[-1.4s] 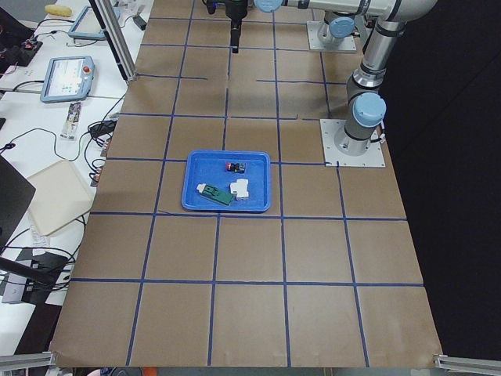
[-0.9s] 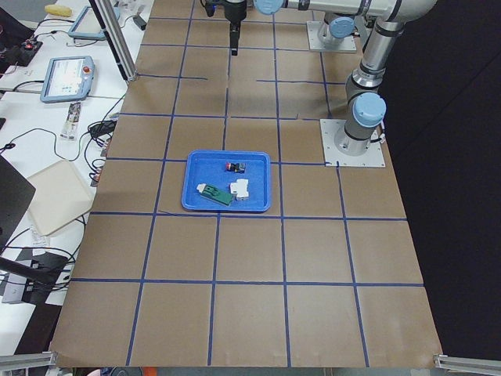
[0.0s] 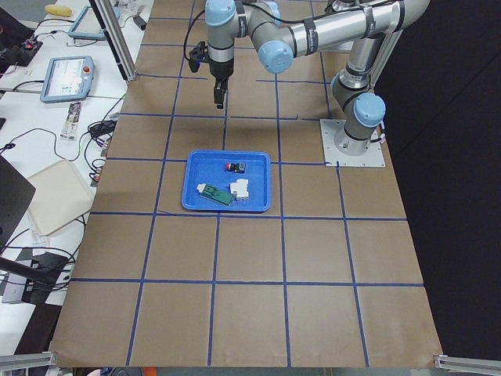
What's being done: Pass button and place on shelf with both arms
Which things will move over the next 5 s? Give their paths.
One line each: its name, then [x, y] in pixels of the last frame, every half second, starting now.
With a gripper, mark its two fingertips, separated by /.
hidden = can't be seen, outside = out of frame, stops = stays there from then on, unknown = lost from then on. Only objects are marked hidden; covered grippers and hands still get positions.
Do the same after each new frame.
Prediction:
red and black push button: [236, 168] [236, 168] [236, 168] [236, 168] [236, 168] [235, 168] [235, 168] [224, 148] [210, 121] [212, 81] [216, 50]
robot's left gripper: [222, 107]/[225, 90] [227, 146]/[230, 128] [242, 166]/[245, 148] [245, 173]/[247, 155] [244, 176]/[246, 158] [241, 178]/[243, 163] [241, 176]/[243, 166] [232, 168]/[234, 161] [216, 132]/[221, 125] [211, 77]/[218, 71] [215, 55]/[224, 53]

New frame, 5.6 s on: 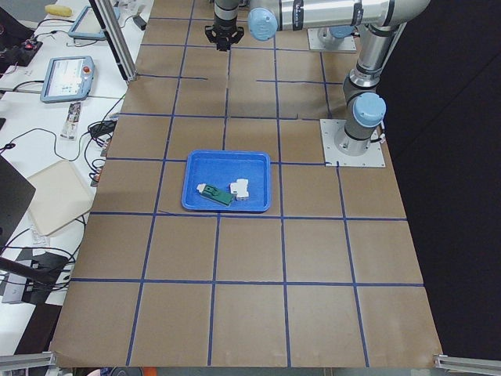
red and black push button: [223, 45] [225, 37] [226, 29] [232, 26] [235, 21] stops
robot's left gripper: [218, 50]/[228, 50] [218, 41]/[228, 43] [221, 34]/[231, 36] [227, 30]/[236, 32] [231, 24]/[239, 27] stops
robot's right gripper: outside outside outside [253, 0]/[234, 1] [250, 14]/[230, 13] [250, 10]/[230, 8] [253, 7]/[233, 4] [252, 11]/[232, 9] [253, 16]/[233, 15] [253, 17]/[233, 16] [247, 19]/[237, 18]

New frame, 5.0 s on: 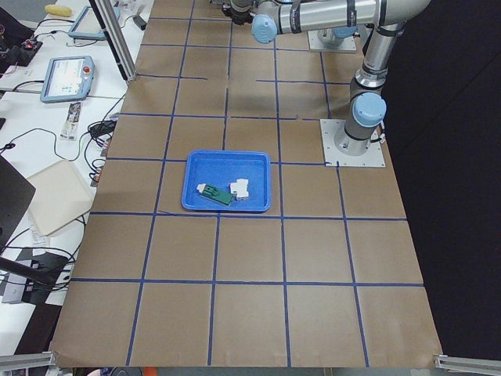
robot's left gripper: [234, 23]/[242, 26] [230, 14]/[243, 18] [221, 11]/[242, 17] [222, 23]/[243, 25] [226, 55]/[245, 47] [232, 67]/[239, 54] [230, 62]/[231, 48] [232, 61]/[232, 47] stops
robot's right gripper: [247, 19]/[237, 18] [245, 17]/[236, 15] [244, 16]/[236, 15] [240, 14]/[232, 13] outside outside outside outside outside outside outside

